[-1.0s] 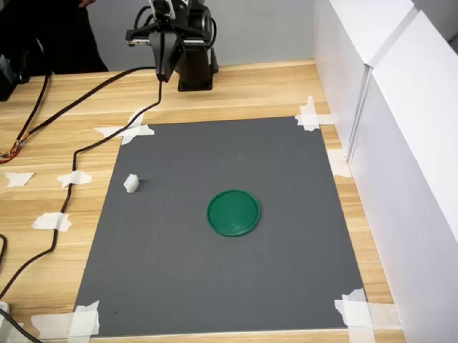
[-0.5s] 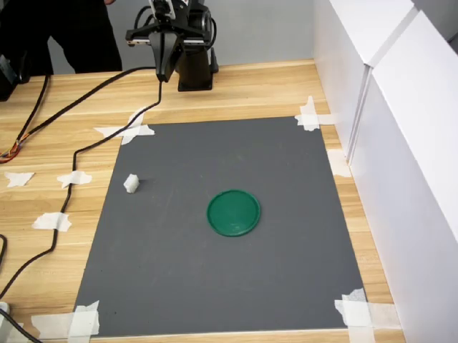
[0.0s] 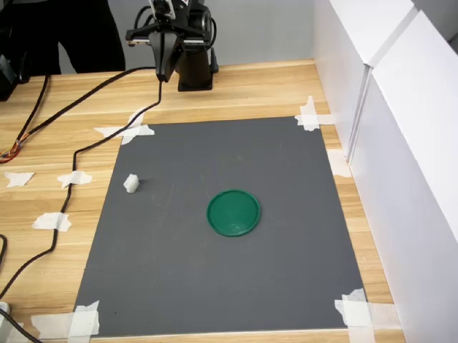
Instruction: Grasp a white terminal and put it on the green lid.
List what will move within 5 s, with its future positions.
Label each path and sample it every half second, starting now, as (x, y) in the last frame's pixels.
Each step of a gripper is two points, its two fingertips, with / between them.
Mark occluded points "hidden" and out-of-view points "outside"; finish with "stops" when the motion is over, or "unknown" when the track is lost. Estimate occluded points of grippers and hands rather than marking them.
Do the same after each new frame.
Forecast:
white terminal block: (131, 184) (131, 184) (131, 184) (131, 184) (131, 184) (131, 184) (131, 184) (131, 184) (131, 184) (170, 189) (210, 194)
gripper: (163, 79)/(163, 79) (161, 76)/(161, 76) (161, 75)/(161, 75) (172, 78)/(162, 78) (177, 83)/(140, 85) (170, 103)/(132, 106) (141, 136)/(102, 139) (150, 171)/(116, 177) (150, 183)/(118, 189) (141, 183)/(131, 185) (177, 184)/(169, 187)

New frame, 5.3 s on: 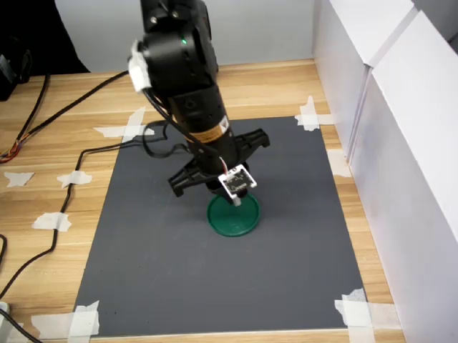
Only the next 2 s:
gripper: (237, 194)/(230, 198) (234, 201)/(227, 205) (245, 192)/(212, 211) (173, 146)/(171, 146) (157, 79)/(157, 79)

